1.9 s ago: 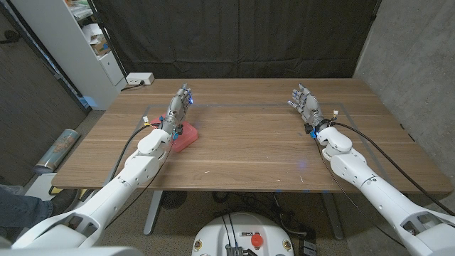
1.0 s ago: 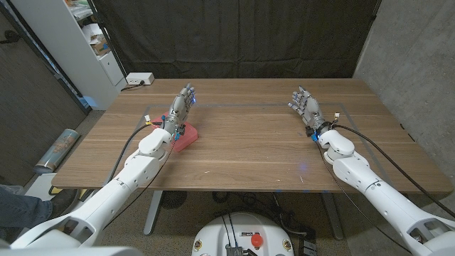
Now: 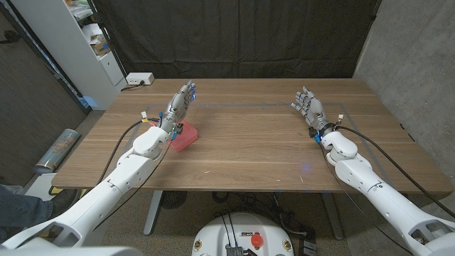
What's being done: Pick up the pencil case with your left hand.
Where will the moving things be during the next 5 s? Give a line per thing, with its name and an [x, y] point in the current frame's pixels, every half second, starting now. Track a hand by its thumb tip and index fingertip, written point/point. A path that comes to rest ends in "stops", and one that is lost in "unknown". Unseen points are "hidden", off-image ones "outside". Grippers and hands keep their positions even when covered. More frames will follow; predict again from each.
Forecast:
left robot hand: [188, 86]/[191, 80] [186, 82]/[190, 77] [183, 82]/[188, 78] [180, 83]/[185, 79] [176, 85]/[182, 80] [172, 86]/[177, 81] [167, 88]/[173, 81] [164, 90]/[170, 83] [161, 90]/[166, 84] [159, 92]/[164, 85] [156, 92]/[161, 86]

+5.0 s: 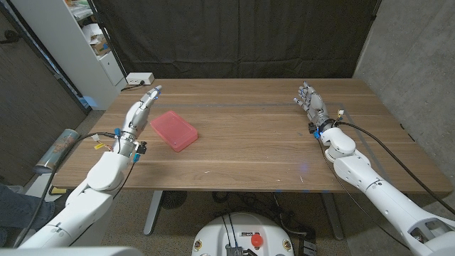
left robot hand: [156, 92]/[161, 86] [155, 92]/[159, 85] [151, 92]/[155, 85] [146, 95]/[149, 86] [144, 99]/[145, 88] [146, 102]/[144, 90] [148, 105]/[144, 91] [149, 107]/[142, 91] [149, 109]/[141, 91] [149, 110]/[140, 91] [150, 112]/[141, 90]
right robot hand: [310, 88]/[305, 82] [310, 88]/[305, 82] [309, 88]/[304, 82] [305, 88]/[301, 82] [303, 89]/[298, 84] [303, 89]/[298, 84] [304, 89]/[299, 83] [302, 88]/[297, 82] [300, 87]/[296, 81] stops

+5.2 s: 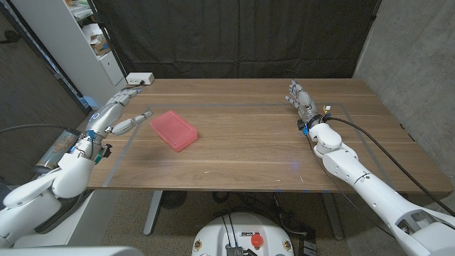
left robot hand: [151, 113]/[142, 90] [155, 117]/[146, 92] [156, 121]/[149, 93] [154, 124]/[149, 95] [153, 125]/[150, 96] [152, 126]/[152, 96] [153, 128]/[156, 98] [152, 130]/[158, 100] [151, 131]/[160, 102] [149, 134]/[162, 103] [148, 136]/[163, 105]
right robot hand: [298, 86]/[293, 80] [299, 85]/[294, 79] [300, 84]/[295, 78] [301, 83]/[297, 77] [303, 83]/[298, 77] [305, 83]/[301, 78] [307, 82]/[302, 76] [309, 81]/[304, 75] stops

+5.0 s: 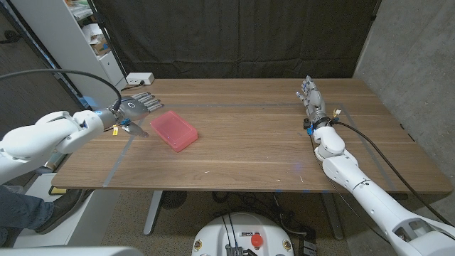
pink translucent pencil case: [174, 131] [174, 131] [174, 131] [175, 131] [175, 131] [176, 131] [177, 131] [179, 129] [181, 126] [184, 124] [187, 122]
left robot hand: [148, 136]/[163, 105] [153, 136]/[168, 107] [158, 138]/[174, 110] [161, 139]/[177, 112] [164, 141]/[179, 114] [167, 142]/[182, 116] [169, 144]/[184, 118] [170, 139]/[182, 113] [173, 137]/[182, 111] [175, 135]/[185, 111] [178, 132]/[189, 110]
right robot hand: [312, 82]/[308, 76] [314, 82]/[309, 76] [314, 82]/[310, 76] [315, 84]/[312, 77] [317, 85]/[313, 78] [318, 86]/[314, 79] [318, 88]/[314, 81] [318, 90]/[314, 83] [318, 92]/[315, 85] stops

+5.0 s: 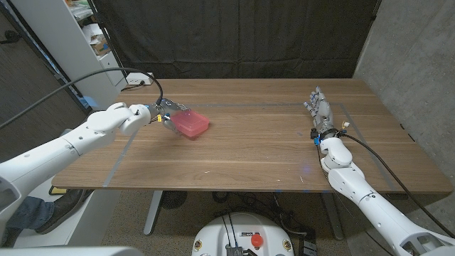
pink translucent pencil case: [187, 122] [187, 122] [187, 122] [187, 122] [187, 122] [186, 120] [186, 118] [186, 116] [186, 113] [187, 110] [187, 107]
left robot hand: [178, 132]/[189, 110] [179, 132]/[188, 111] [179, 132]/[187, 111] [179, 132]/[186, 111] [178, 132]/[186, 111] [177, 130]/[185, 111] [176, 127]/[183, 111] [176, 124]/[183, 109] [176, 120]/[183, 105] [176, 116]/[183, 102] [175, 113]/[183, 98]

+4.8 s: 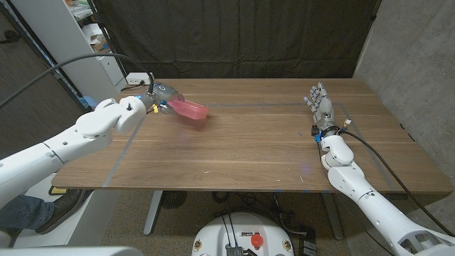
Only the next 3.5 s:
pink translucent pencil case: [187, 108] [187, 105] [187, 100] [188, 95] [188, 90] [188, 85] [188, 79] [188, 74]
left robot hand: [176, 114]/[183, 100] [175, 111]/[183, 96] [175, 107]/[183, 92] [177, 102]/[184, 87] [177, 97]/[184, 81] [176, 91]/[185, 76] [176, 86]/[184, 70] [176, 81]/[183, 64]

